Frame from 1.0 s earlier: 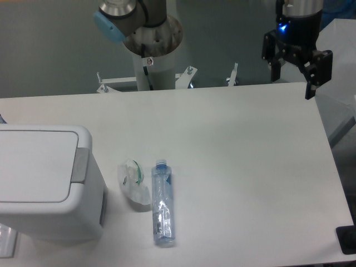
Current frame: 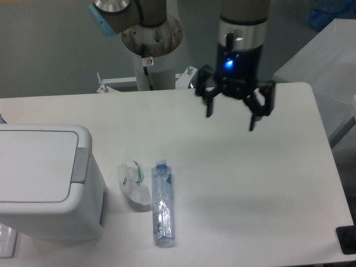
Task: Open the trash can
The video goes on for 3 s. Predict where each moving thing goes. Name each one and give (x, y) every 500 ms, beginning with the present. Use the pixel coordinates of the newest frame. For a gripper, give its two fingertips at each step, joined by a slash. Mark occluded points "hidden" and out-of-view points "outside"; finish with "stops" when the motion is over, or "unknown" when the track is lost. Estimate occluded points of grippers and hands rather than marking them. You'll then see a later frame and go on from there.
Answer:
black two-finger gripper: (209, 117)/(251, 131) (146, 145)/(192, 153) (112, 159)/(159, 165) (99, 164)/(147, 169) (87, 169)/(134, 172) (85, 171)/(133, 175) (84, 174)/(131, 177)

